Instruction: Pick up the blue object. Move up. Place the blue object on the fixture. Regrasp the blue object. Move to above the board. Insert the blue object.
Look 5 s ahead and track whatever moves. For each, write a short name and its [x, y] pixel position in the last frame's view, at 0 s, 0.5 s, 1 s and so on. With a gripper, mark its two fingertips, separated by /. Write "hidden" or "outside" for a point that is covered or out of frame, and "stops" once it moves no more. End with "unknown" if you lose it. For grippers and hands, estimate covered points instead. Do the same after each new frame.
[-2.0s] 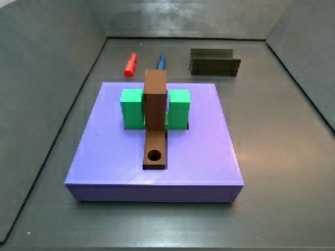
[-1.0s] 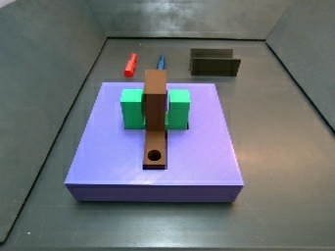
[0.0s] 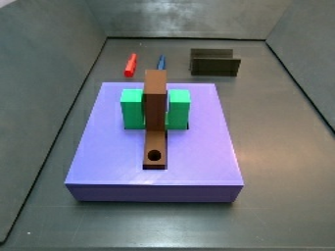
gripper: outside outside [175, 2]/outside [174, 5]/[140, 2] [178, 15]/[144, 13] [186, 44]/[153, 43] [182, 62]/[151, 61] [180, 67]/[148, 66] [178, 71]/[147, 70] [177, 74]/[146, 73] [167, 75]/[154, 74]

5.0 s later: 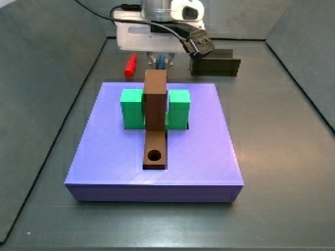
blue hexagonal peg: [161, 66] [161, 65] [162, 64] [163, 63] [163, 47] [180, 29] [194, 15] [203, 16] [203, 24] [205, 33] [210, 42]
gripper: [167, 75]/[154, 74] [165, 74]/[152, 74] [168, 74]/[154, 73] [170, 71]/[156, 71] [171, 54]/[156, 54] [188, 34]/[172, 34] [203, 12]/[185, 11] [212, 15]/[194, 15] [209, 23]/[192, 24] [214, 32]/[197, 33] [219, 44]/[203, 45]

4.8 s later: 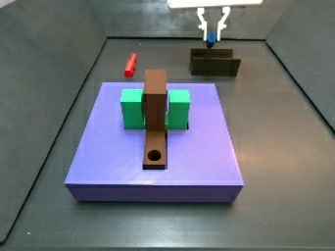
blue hexagonal peg: [211, 40] [210, 46] [208, 51] [211, 52] [207, 53] [209, 53] [211, 53] [217, 53] stops
gripper: [219, 40]/[203, 41] [218, 48]/[202, 48] [217, 50]/[201, 51] [221, 51]/[205, 52] [229, 51]/[201, 52] [233, 51]/[199, 52] [240, 50]/[205, 51] [247, 48]/[212, 50] [252, 45]/[216, 46] [257, 37]/[221, 36] [256, 28]/[220, 24]

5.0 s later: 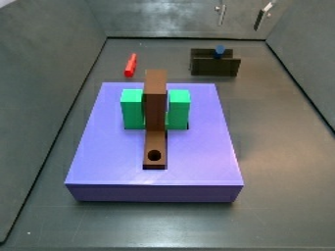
gripper: [256, 28]/[220, 24] [256, 25]/[221, 23] [250, 22]/[215, 23] [245, 26]/[211, 27] [242, 30]/[208, 31] [243, 37]/[209, 41] [241, 41]/[207, 47] [239, 49]/[206, 54] [239, 49]/[206, 53] [238, 50]/[204, 53] [235, 52]/[203, 54]

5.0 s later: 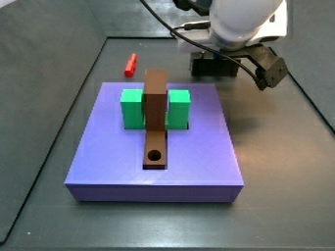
blue hexagonal peg: [218, 53] [217, 53] [218, 53] [218, 53] hidden hidden hidden hidden hidden [162, 3] [162, 32]
gripper: [235, 52]/[203, 54] [225, 51]/[210, 52] [226, 51]/[211, 52] [227, 51]/[212, 53] [235, 14]/[218, 15] outside outside outside outside outside [180, 12]/[137, 13]

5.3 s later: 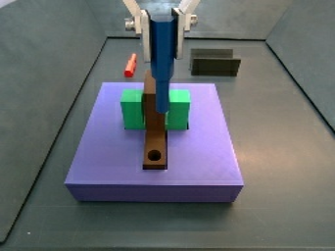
blue hexagonal peg: [163, 62] [156, 88] [154, 124] [153, 133] [157, 139] [158, 142] [158, 143] [158, 141] [157, 134] [157, 136] [157, 139]
gripper: [179, 49]/[142, 52] [171, 81]/[138, 85] [168, 117]/[137, 121] [167, 125]/[137, 129] [171, 135]/[143, 138] [172, 134]/[143, 138] [172, 139]/[143, 143] [172, 135]/[143, 139] [170, 128]/[142, 130] [170, 128]/[142, 130] [170, 134]/[141, 137]

